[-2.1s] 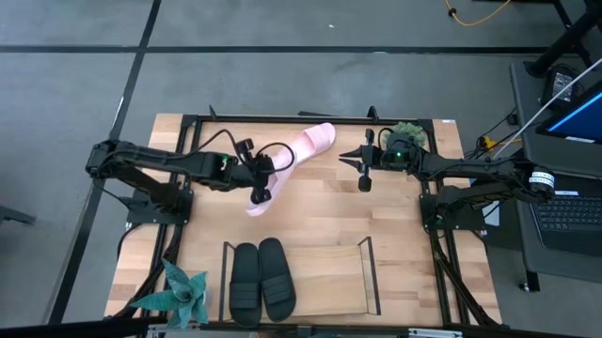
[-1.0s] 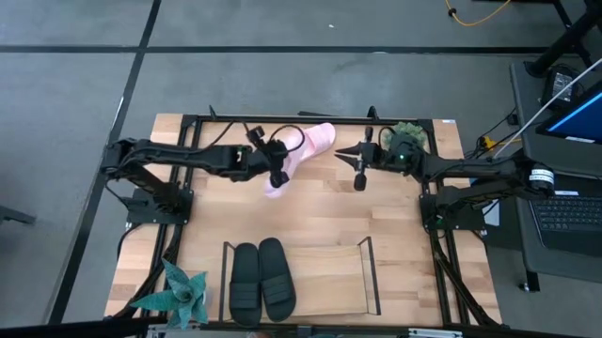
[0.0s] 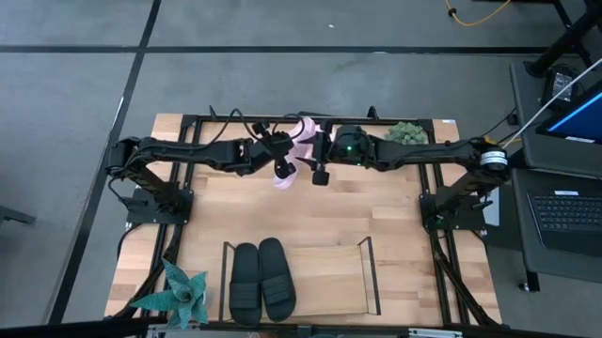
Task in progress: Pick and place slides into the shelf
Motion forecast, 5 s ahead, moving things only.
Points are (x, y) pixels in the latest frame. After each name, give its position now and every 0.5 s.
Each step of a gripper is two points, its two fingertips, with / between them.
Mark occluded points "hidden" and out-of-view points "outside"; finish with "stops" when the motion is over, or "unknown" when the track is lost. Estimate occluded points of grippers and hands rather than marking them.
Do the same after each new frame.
pink slide sandal: (294, 153) (295, 153) (298, 152) (298, 152) (298, 153) (298, 153) (299, 151) (300, 147) (302, 140) (308, 155) (315, 184)
robot's left gripper: (290, 138)/(290, 138) (291, 140)/(291, 140) (293, 142)/(293, 143) (294, 145)/(294, 145) (295, 149)/(295, 149) (296, 150)/(296, 150) (296, 150)/(296, 150) (296, 148)/(298, 155) (283, 135)/(285, 140) (267, 144)/(268, 147) (257, 151)/(258, 153)
robot's right gripper: (295, 157)/(297, 143) (293, 149)/(296, 136) (295, 145)/(298, 133) (297, 142)/(299, 135) (297, 142)/(298, 136) (299, 140)/(301, 134) (300, 138)/(300, 137) (301, 137)/(301, 136) (300, 132)/(300, 131) (321, 133)/(322, 131) (326, 165)/(327, 164)

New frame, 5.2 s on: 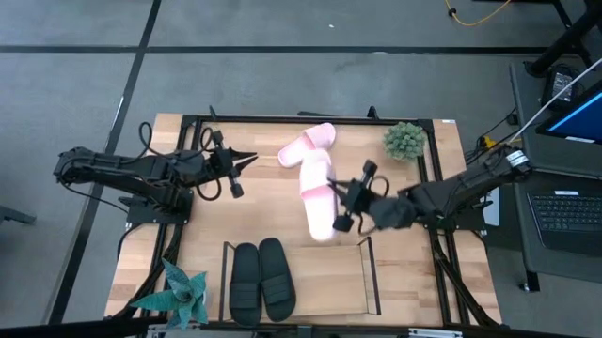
pink slide sandal: (318, 194) (316, 225) (313, 253) (314, 267) (311, 267) (309, 269) (307, 273) (305, 272) (304, 273) (301, 275) (300, 276)
robot's left gripper: (258, 154)/(258, 156) (259, 162)/(259, 165) (259, 167)/(259, 169) stops
robot's right gripper: (327, 182)/(327, 181) (324, 225)/(325, 224) (320, 244)/(320, 243) (321, 252)/(321, 251) (317, 253)/(318, 252) (315, 257)/(315, 256) (311, 261)/(312, 261) (309, 258)/(310, 257) (309, 259)/(310, 258) (308, 268)/(311, 262) (306, 270)/(310, 260)

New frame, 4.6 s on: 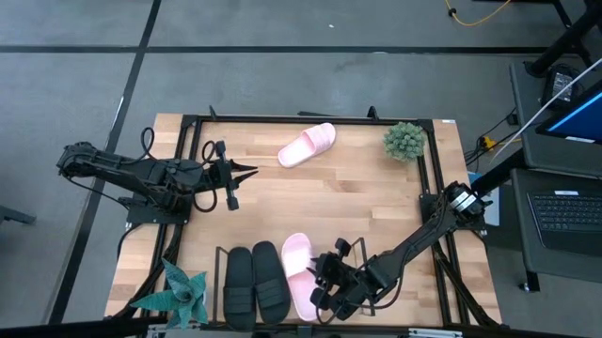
robot's right gripper: (307, 269)/(311, 261) (306, 269)/(310, 259) (314, 261)/(315, 258) (326, 274)/(326, 274) (330, 286)/(330, 285) (322, 297)/(322, 297) (324, 291)/(324, 291) (324, 270)/(324, 270) (319, 225)/(319, 225) (310, 170)/(310, 170) (312, 155)/(312, 155)

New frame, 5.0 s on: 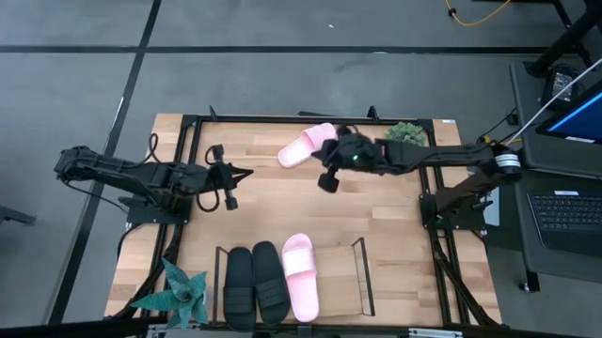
robot's left gripper: (254, 171)/(254, 171) (246, 158)/(246, 158) stops
robot's right gripper: (312, 155)/(312, 155) (318, 131)/(318, 131) (314, 119)/(314, 119) (310, 130)/(310, 129) (307, 135)/(309, 130) (306, 139)/(309, 133) (309, 139)/(313, 133) (319, 120)/(323, 118) (321, 116)/(324, 114) (328, 97)/(329, 94) (338, 109)/(340, 108)

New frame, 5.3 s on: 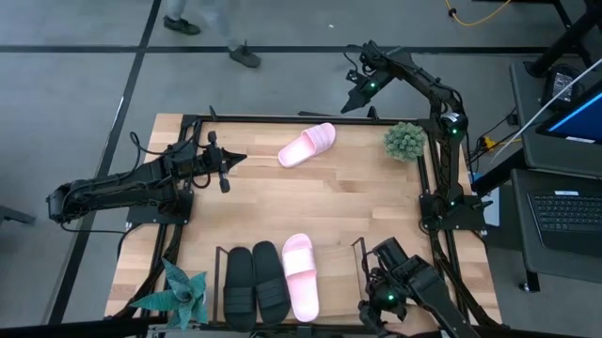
robot's right gripper: (341, 112)/(343, 111) (344, 115)/(346, 115) (323, 116)/(326, 114) (316, 122)/(320, 120) (313, 126)/(318, 122) (307, 139)/(310, 133) (306, 145)/(310, 139) (309, 144)/(313, 139) (308, 144)/(313, 139) (304, 150)/(308, 144) (303, 147)/(307, 141)

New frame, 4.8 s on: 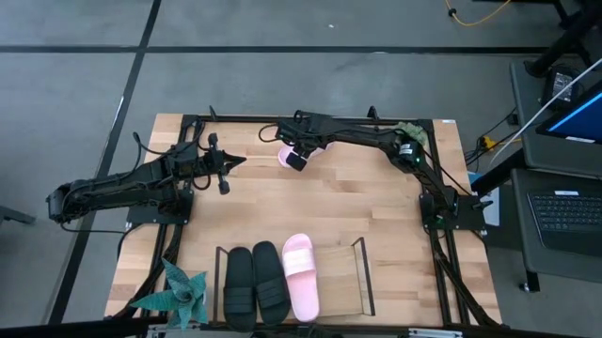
robot's right gripper: (303, 148)/(307, 142) (297, 145)/(301, 139) (293, 148)/(297, 142) (297, 149)/(301, 142) (297, 147)/(304, 135) (297, 149)/(305, 138) (299, 148)/(308, 137) (306, 144)/(315, 134) (308, 143)/(317, 133) (310, 141)/(315, 135) (313, 138)/(313, 138)

